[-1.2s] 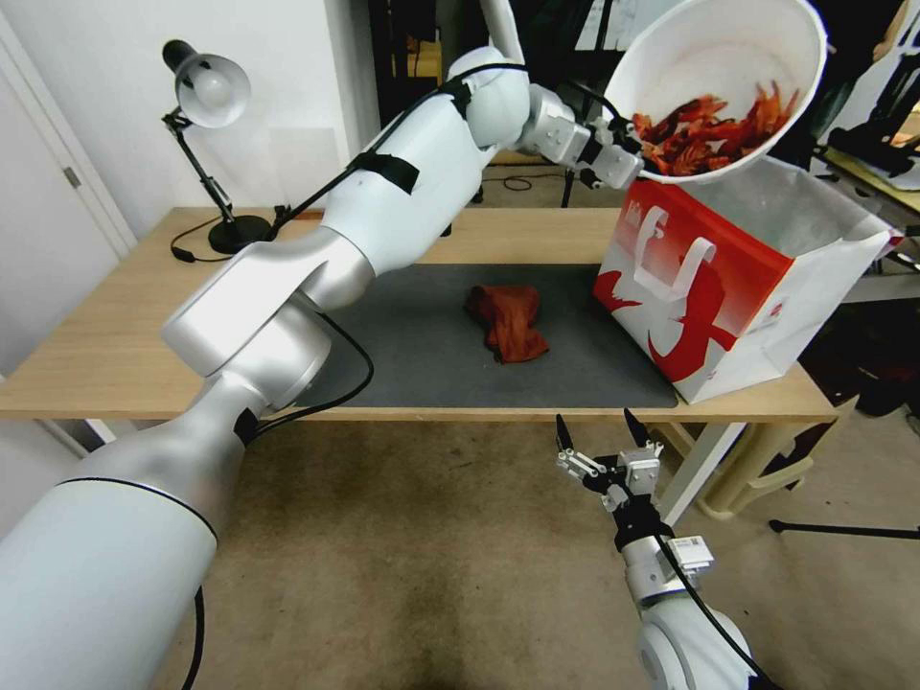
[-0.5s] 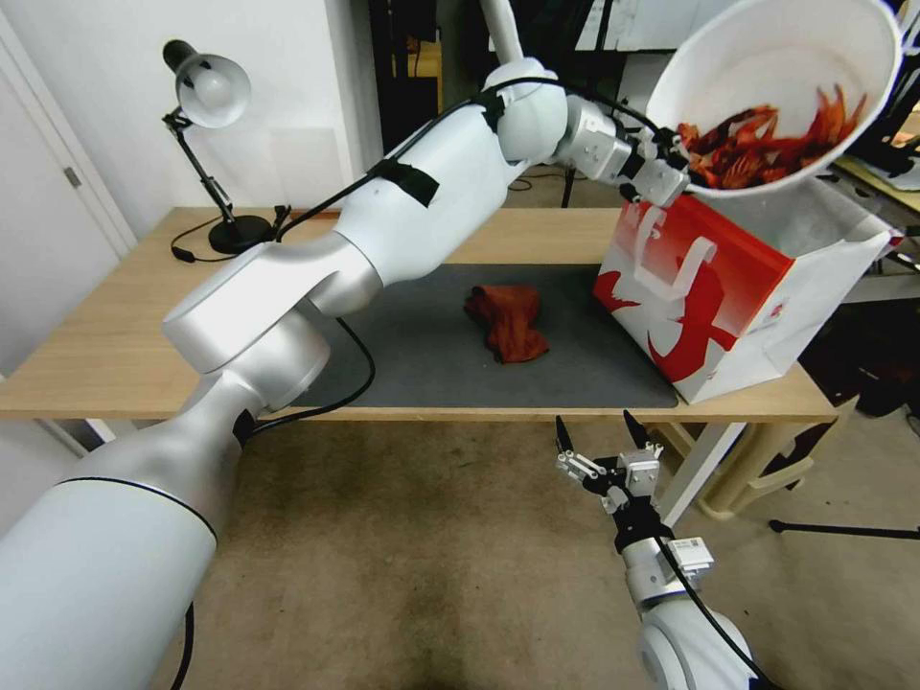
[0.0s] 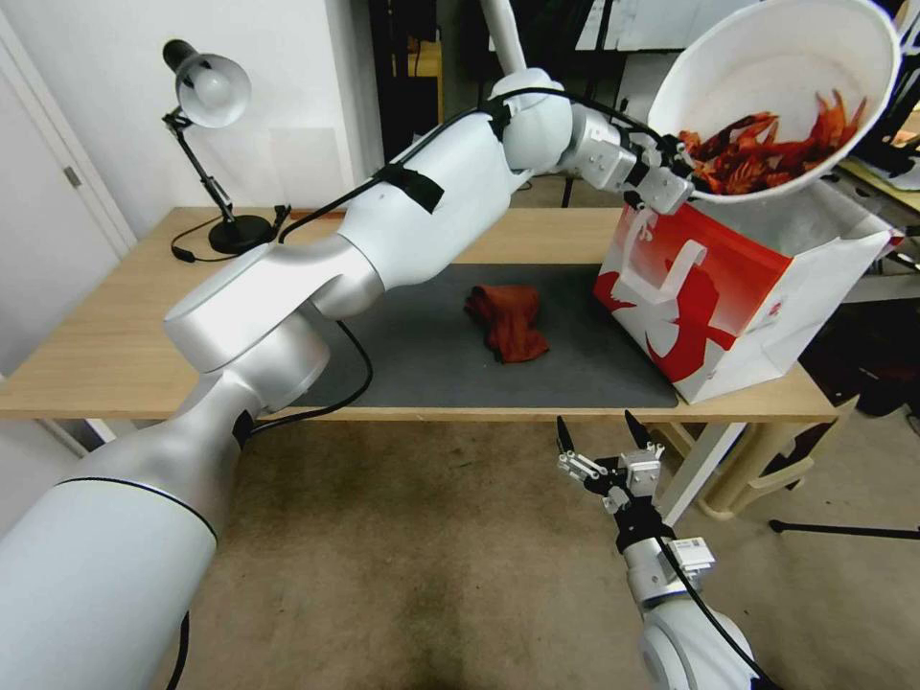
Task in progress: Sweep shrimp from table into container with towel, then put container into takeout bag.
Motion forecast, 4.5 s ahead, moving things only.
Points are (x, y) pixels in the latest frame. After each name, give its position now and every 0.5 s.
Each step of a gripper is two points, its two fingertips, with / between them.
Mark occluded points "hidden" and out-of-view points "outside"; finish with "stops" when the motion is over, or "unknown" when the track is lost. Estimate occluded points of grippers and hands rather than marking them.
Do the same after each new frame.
robot's left gripper: (707, 195)/(707, 195) (715, 200)/(704, 214) (731, 169)/(690, 218) (729, 121)/(684, 197) (711, 64)/(713, 148) (594, 133)/(648, 176) (472, 227)/(530, 255) (363, 301)/(425, 317) (304, 375)/(370, 383) (299, 405)/(366, 408)

